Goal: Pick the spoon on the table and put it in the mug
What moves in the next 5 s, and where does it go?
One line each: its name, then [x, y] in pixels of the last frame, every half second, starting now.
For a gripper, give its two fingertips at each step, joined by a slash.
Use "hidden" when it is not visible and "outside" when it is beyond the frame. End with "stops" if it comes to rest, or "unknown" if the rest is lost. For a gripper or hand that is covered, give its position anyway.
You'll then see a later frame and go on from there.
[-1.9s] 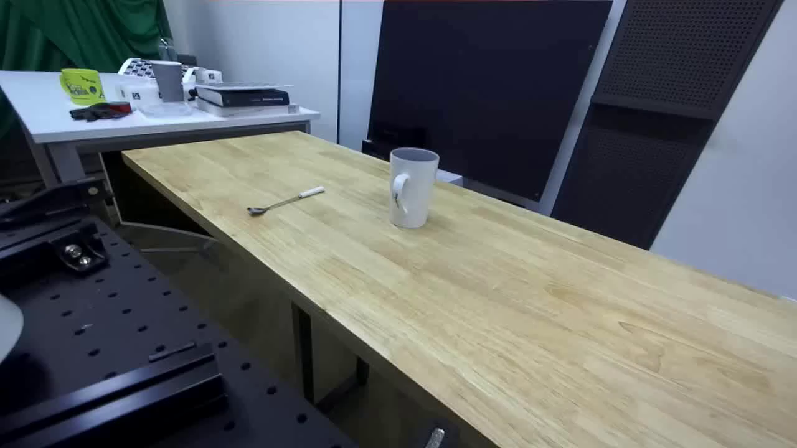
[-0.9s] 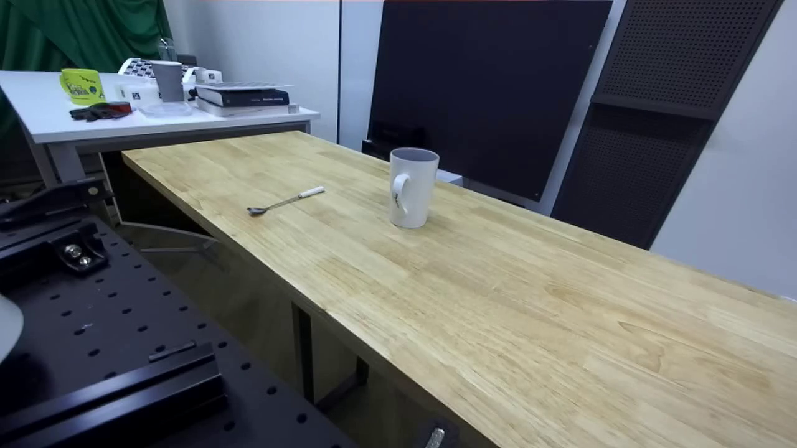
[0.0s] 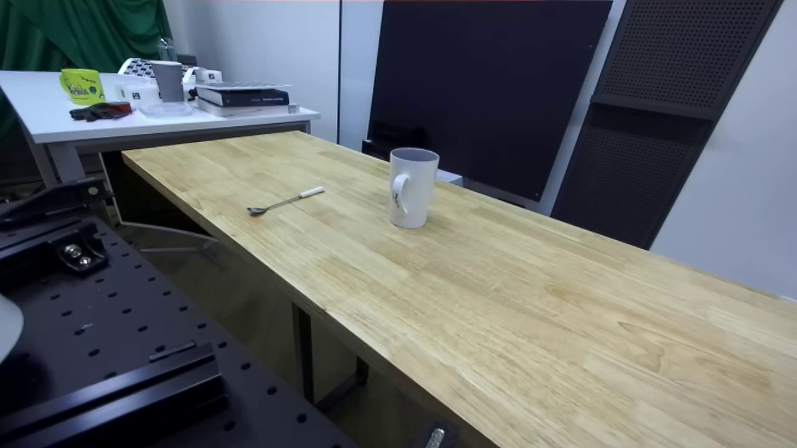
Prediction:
gripper: outside [356, 8]/[302, 5] [345, 87]/[299, 78] [345, 128]/[306, 117] [338, 143]/[309, 134] [323, 149]/[296, 139] [320, 163]/[292, 153] [320, 165]/[292, 154] [323, 175]/[295, 162] [334, 187]/[305, 174] [331, 194]/[304, 182]

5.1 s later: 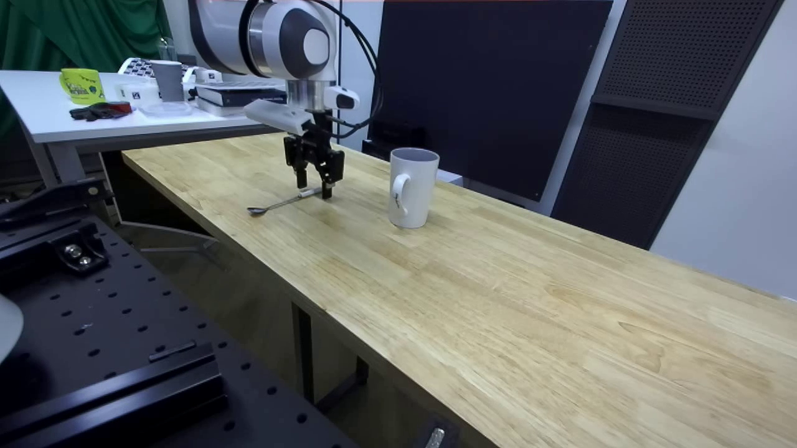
metal spoon with white handle: [286, 202] [286, 202] [292, 195] [305, 175] [321, 151] [350, 137] [376, 125] [403, 108] [426, 103] [433, 111] [427, 124]
gripper: [328, 196]/[304, 186] [319, 194]/[309, 190] [321, 192]/[316, 190] [337, 168]/[332, 167] [353, 143]/[348, 142] [380, 124]/[375, 124] [409, 109]/[404, 110] [430, 82]/[425, 84] [452, 68]/[447, 71] [455, 73]/[450, 76] [447, 85]/[442, 87]

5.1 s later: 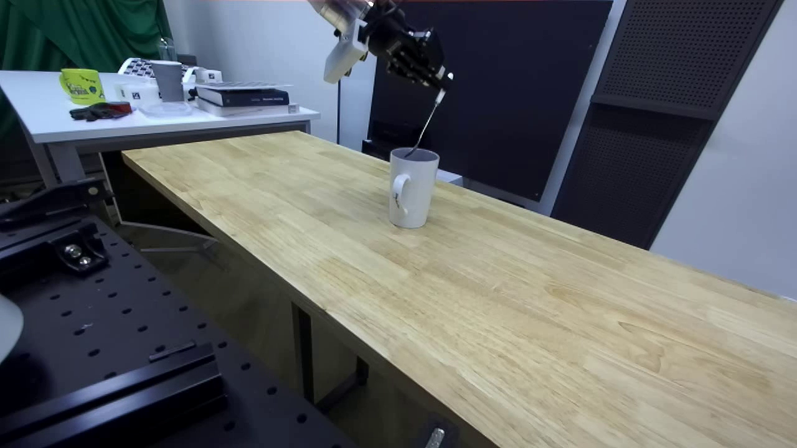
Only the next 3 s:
metal spoon with white handle: [426, 126] [422, 130] [417, 146] [416, 159] [414, 166] stops
gripper: [446, 86]/[442, 89] [442, 91]/[438, 93] [436, 107]/[431, 109] [436, 119]/[431, 120] [438, 109]/[421, 114] [414, 95]/[387, 99] [370, 123]/[343, 119]

